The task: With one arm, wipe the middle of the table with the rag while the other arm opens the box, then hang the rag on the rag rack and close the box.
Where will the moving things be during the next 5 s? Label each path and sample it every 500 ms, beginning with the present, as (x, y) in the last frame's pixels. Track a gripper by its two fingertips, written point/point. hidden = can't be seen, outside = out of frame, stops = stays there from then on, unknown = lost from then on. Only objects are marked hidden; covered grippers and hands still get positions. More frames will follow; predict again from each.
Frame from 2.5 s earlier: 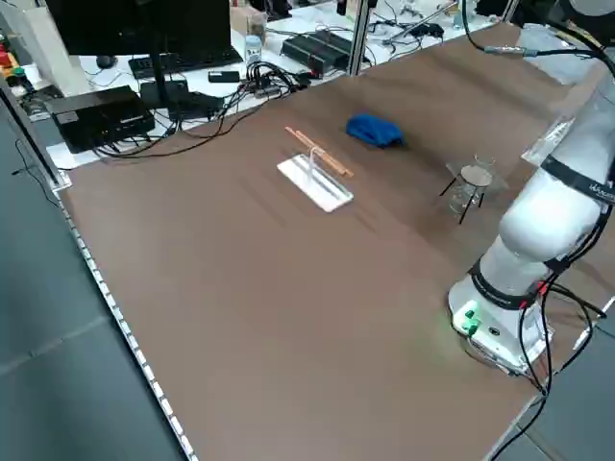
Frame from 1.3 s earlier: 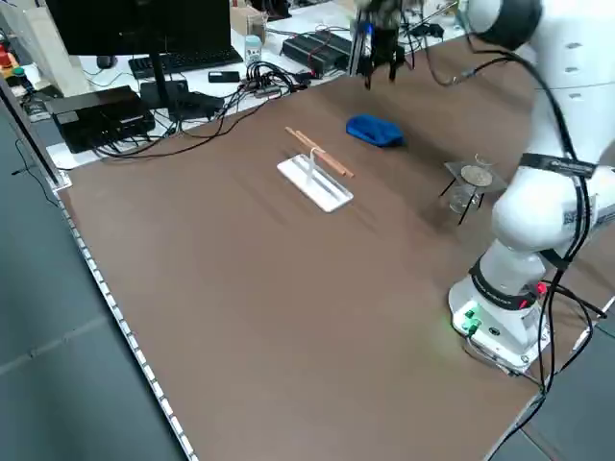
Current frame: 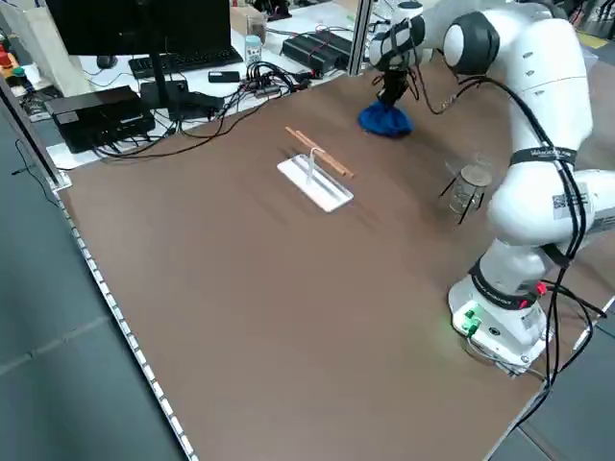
blue rag: (385, 120) (405, 94) (424, 67) (424, 88) (427, 104) (406, 106) (378, 104) (349, 112) (322, 124) (313, 129) (304, 134)
translucent plastic box with lid: (557, 53) (557, 53) (557, 53) (571, 44) (571, 49) hidden hidden hidden (559, 53) hidden hidden
left gripper: (383, 108)/(388, 106) (402, 83)/(407, 81) (421, 58)/(426, 56) (422, 80)/(427, 78) (423, 98)/(428, 96) (405, 96)/(410, 94) (381, 88)/(386, 86) (352, 91)/(356, 89) (322, 102)/(327, 100) (309, 110)/(313, 108) (295, 118)/(300, 116)

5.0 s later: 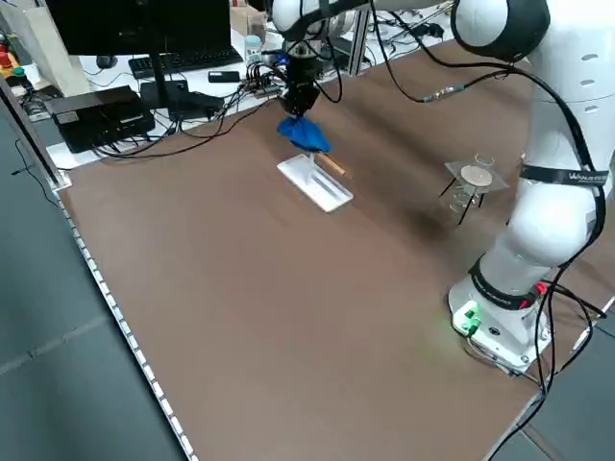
left gripper: (295, 118)/(300, 116) (294, 117)/(306, 113) (293, 115)/(312, 110) (298, 93)/(322, 87) (312, 41)/(337, 35) (321, 11)/(346, 5) (321, 15)/(347, 7) (320, 18)/(348, 10) stops

